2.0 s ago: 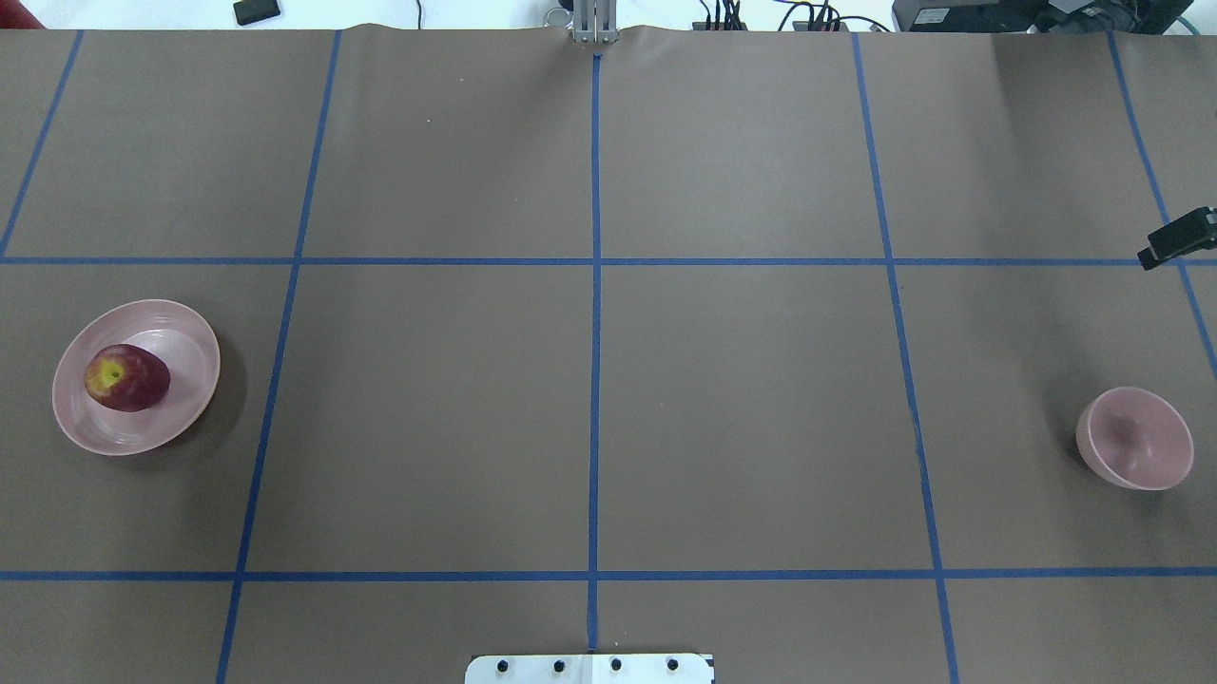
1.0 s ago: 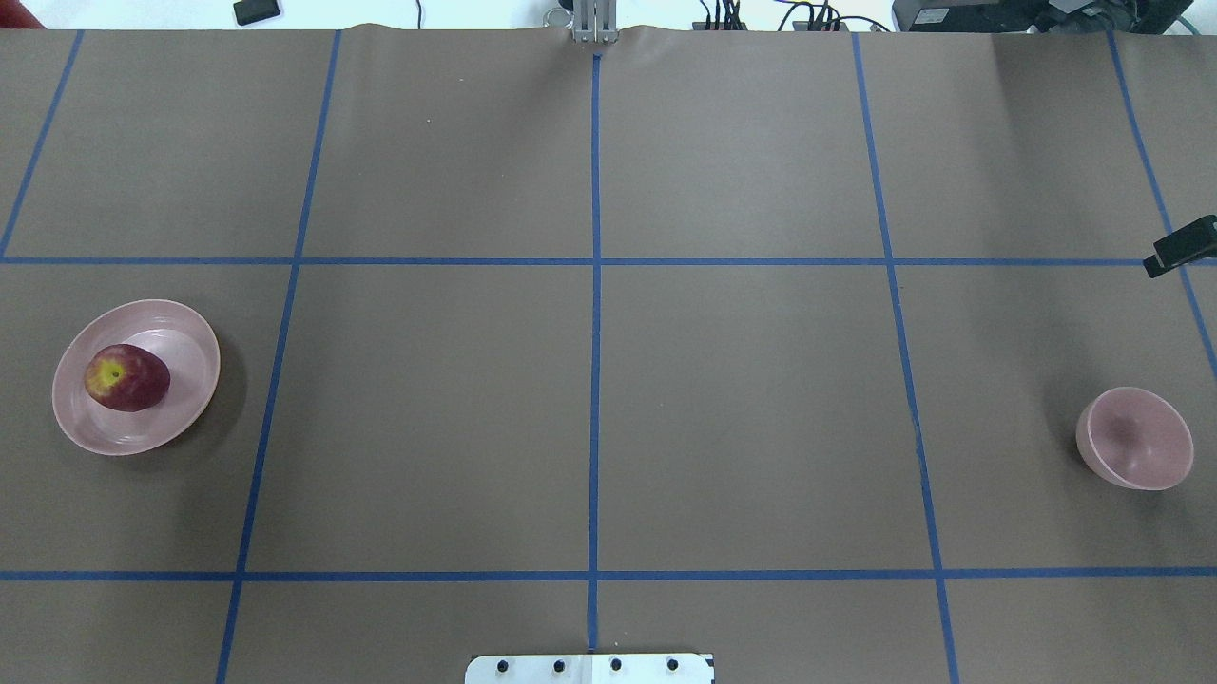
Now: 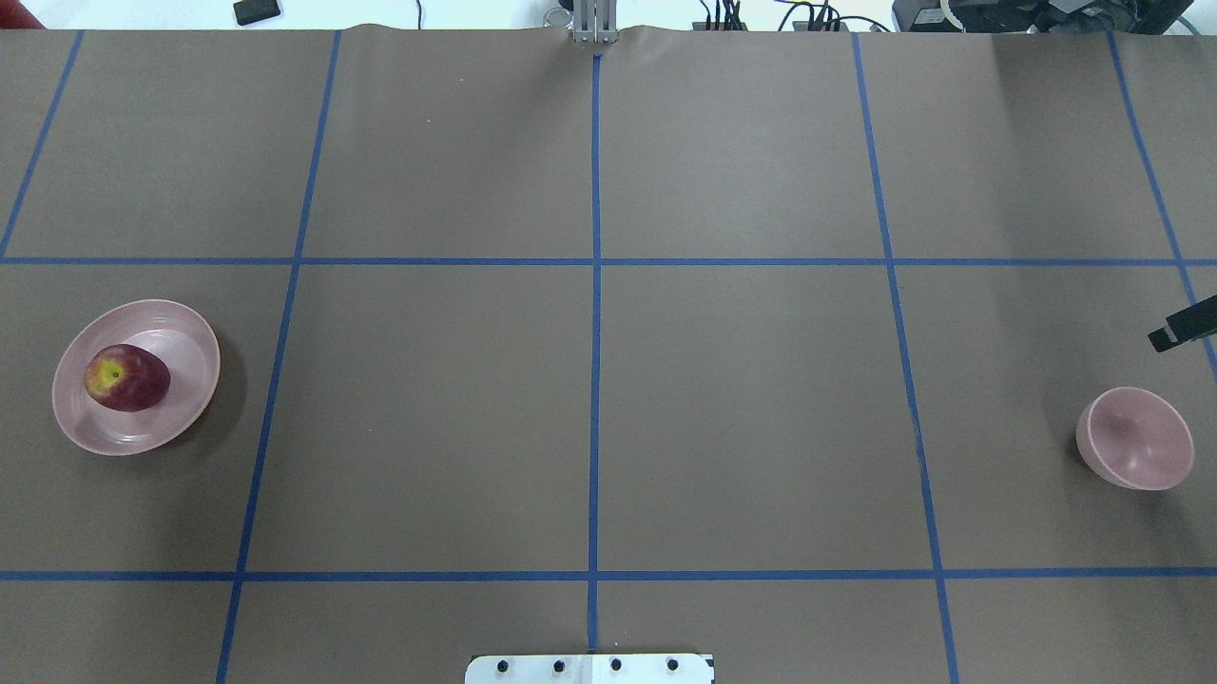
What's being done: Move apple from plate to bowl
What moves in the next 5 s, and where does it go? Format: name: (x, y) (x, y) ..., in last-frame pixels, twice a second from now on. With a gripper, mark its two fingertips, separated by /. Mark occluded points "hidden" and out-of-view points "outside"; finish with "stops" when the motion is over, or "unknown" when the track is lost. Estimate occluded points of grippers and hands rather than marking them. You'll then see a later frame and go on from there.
small pink bowl: (1135, 439) (1135, 439) (1135, 439) (1135, 439) (1130, 440) (1090, 403) (953, 333) (771, 252) (663, 222) (620, 235) (596, 245)
robot's left gripper: outside outside outside outside outside outside outside outside/(34, 321) (64, 339)/(126, 358) (74, 359)/(141, 378) (88, 370)/(155, 387)
robot's right gripper: (1156, 343)/outside (1165, 387)/outside (1148, 426)/(1211, 404) (1147, 440)/(1205, 419) (1147, 431)/(1174, 421) (1136, 409)/(1139, 408) (958, 296)/(961, 296) (795, 245)/(798, 246) (708, 229)/(711, 229) (660, 241)/(663, 241) (638, 252)/(641, 252)

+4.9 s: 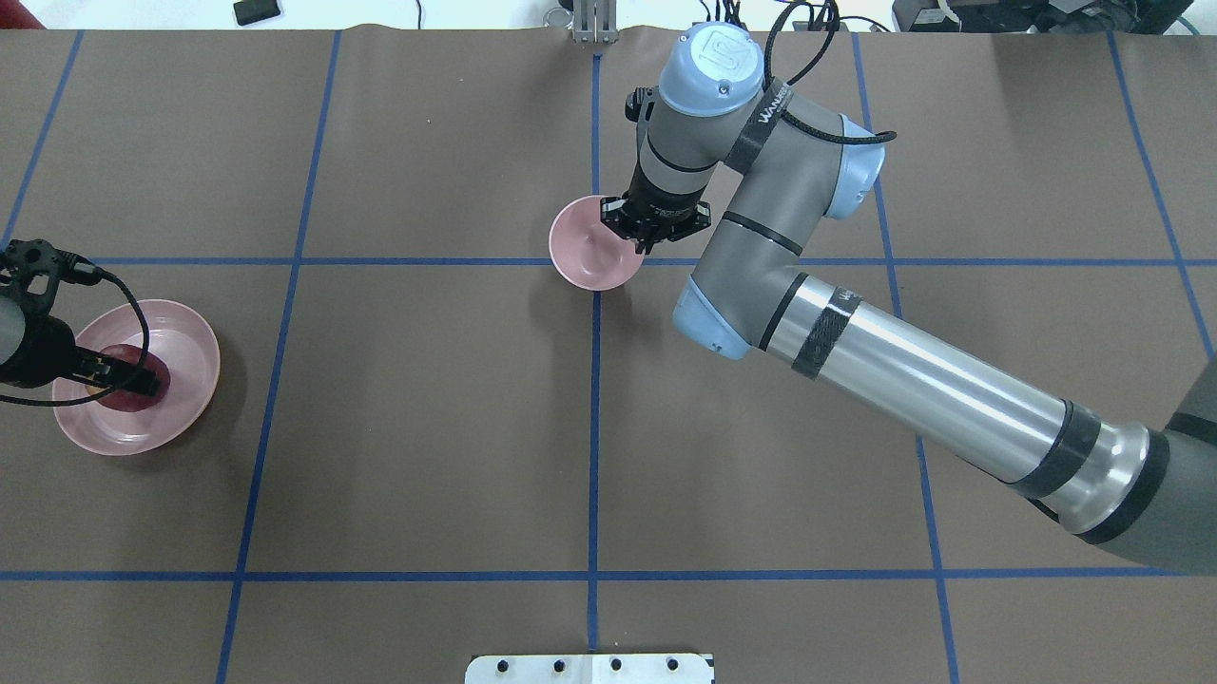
red apple: (125, 378) (128, 376) (132, 373) (187, 346) (332, 297) (507, 267) (543, 271) (579, 275) stops
small pink bowl: (597, 243) (591, 256) (583, 263) stops
robot's left gripper: (89, 369)/(156, 386) (92, 363)/(159, 380) (111, 361)/(165, 375) (146, 346)/(200, 357) (308, 293)/(369, 296) (495, 248)/(557, 246) (545, 253)/(602, 253) (553, 267)/(609, 266) (550, 264)/(616, 263) (536, 257)/(606, 256) (354, 283)/(428, 295)
robot's right gripper: (642, 249)/(645, 249) (632, 269)/(635, 269) (619, 256)/(642, 258) (657, 214)/(726, 225) (808, 219)/(873, 223) (899, 239)/(960, 232) (911, 246)/(971, 237) (910, 246)/(970, 237) (910, 246)/(970, 237) (913, 243)/(973, 235) (1004, 212)/(1067, 204)

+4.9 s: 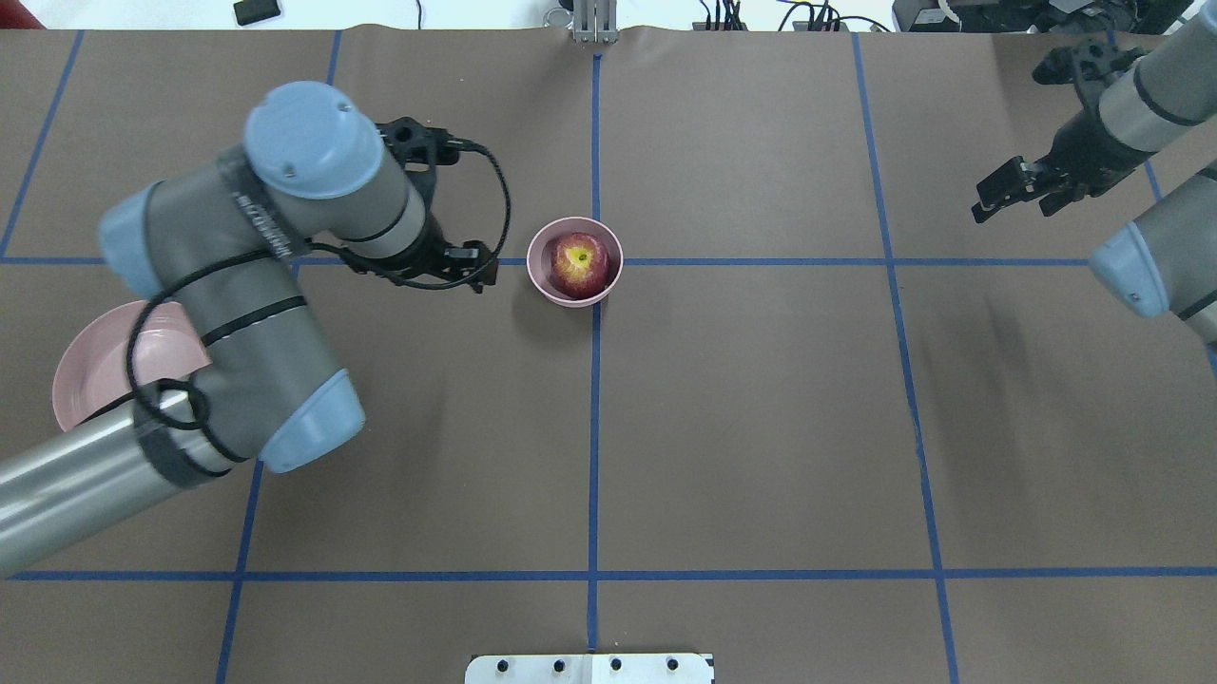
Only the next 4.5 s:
robot's left gripper: (399, 276)/(471, 284) (142, 288)/(215, 312) outside/(10, 286) outside outside outside outside outside stops
robot's right gripper: (979, 216)/(1042, 209) (1142, 205)/(1207, 195) (1215, 210)/outside (1201, 202)/outside (1193, 214)/outside (1203, 223)/outside stops

